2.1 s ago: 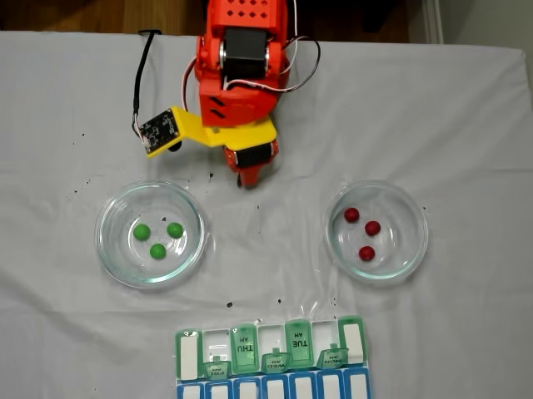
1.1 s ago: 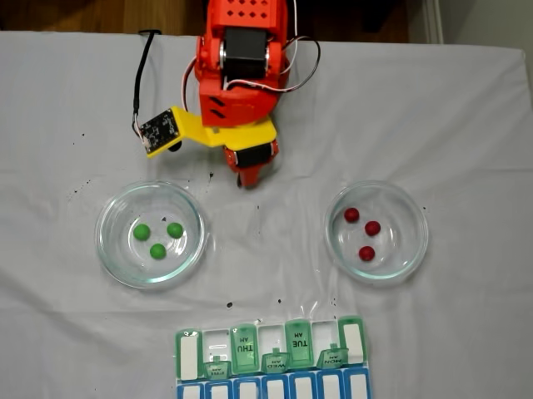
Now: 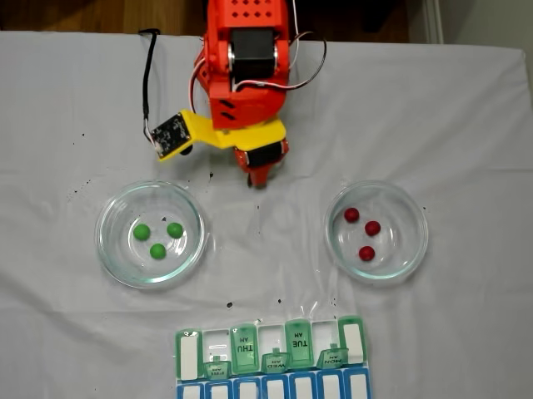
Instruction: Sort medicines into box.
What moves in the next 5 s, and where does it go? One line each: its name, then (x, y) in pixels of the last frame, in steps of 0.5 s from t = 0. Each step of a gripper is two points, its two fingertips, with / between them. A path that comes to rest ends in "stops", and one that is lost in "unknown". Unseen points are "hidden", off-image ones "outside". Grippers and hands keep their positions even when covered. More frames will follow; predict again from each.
gripper: (245, 171)/(245, 171) (259, 171)/(259, 171) (309, 188)/(309, 188) (379, 211)/(379, 211) (396, 203)/(396, 203) (376, 214)/(382, 219) (372, 215)/(385, 224) (367, 217)/(384, 229) (364, 214)/(385, 231) (360, 216)/(378, 231) (358, 217)/(375, 231)

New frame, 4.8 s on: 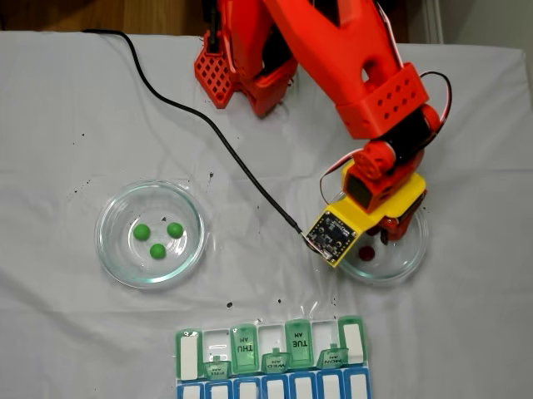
gripper: (359, 217)/(377, 231) (357, 217)/(371, 229) (360, 215)/(374, 228) (364, 210)/(378, 224) (363, 216)/(374, 227) (360, 217)/(374, 230) (358, 219)/(371, 232) (357, 218)/(363, 225) (363, 211)/(371, 219) (353, 268)/(360, 278) (329, 321)/(335, 332)

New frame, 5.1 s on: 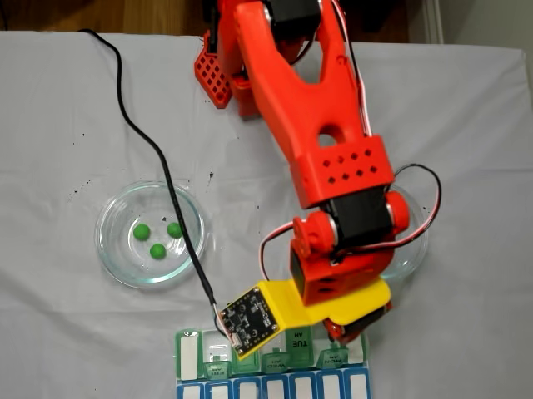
gripper: (328, 322)/(334, 333) (325, 315)/(332, 325) (328, 335)/(334, 344) (325, 333)/(339, 354) (324, 288)/(324, 289) (365, 214)/(365, 214) (355, 205)/(363, 218) (352, 196)/(361, 213) (350, 193)/(362, 218) (352, 190)/(362, 215) (359, 188)/(368, 211)

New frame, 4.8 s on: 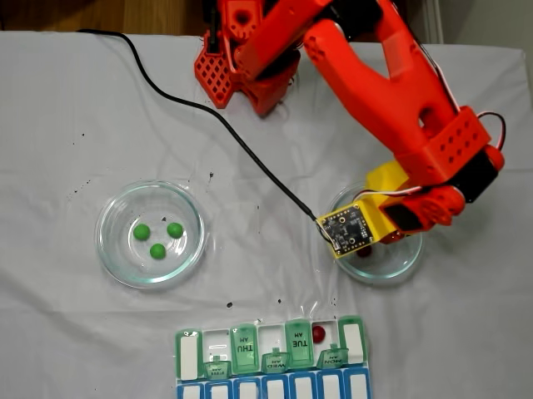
gripper: (356, 190)/(365, 213) (360, 187)/(369, 210) (356, 185)/(364, 207) (358, 185)/(366, 204) (359, 182)/(367, 200) (358, 178)/(363, 188) (360, 182)/(363, 189) (362, 201)/(365, 209) (368, 243)/(372, 252) (326, 306)/(329, 316) (265, 302)/(268, 311)

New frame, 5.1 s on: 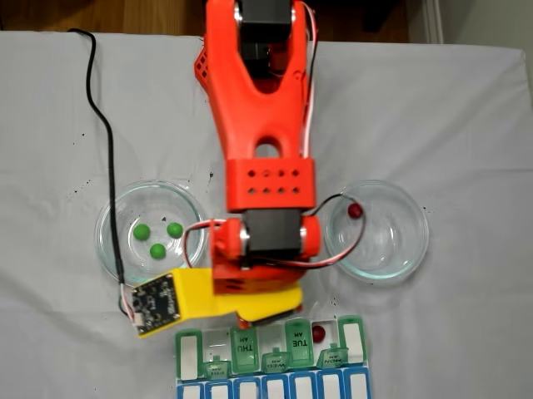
gripper: (252, 299)/(255, 308) (249, 313)/(251, 323) (258, 317)/(261, 327) (264, 328)/(267, 337) (265, 339)/(268, 348) (265, 339)/(270, 355) (262, 313)/(267, 326) (298, 266)/(298, 266) (350, 222)/(350, 222) (347, 212)/(362, 223) (338, 198)/(354, 212)

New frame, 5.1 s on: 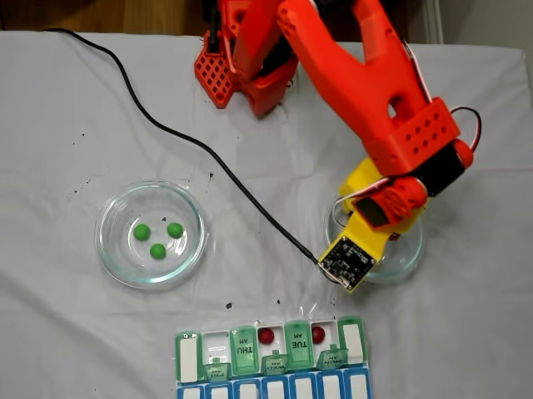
gripper: (338, 195)/(354, 209) (346, 186)/(361, 195) (341, 194)/(355, 202) (338, 187)/(345, 192) (336, 196)/(342, 202) (347, 237)/(354, 246) (296, 275)/(302, 284) (225, 291)/(229, 301) (208, 320)/(211, 330) (199, 339)/(202, 349) (207, 343)/(211, 352)

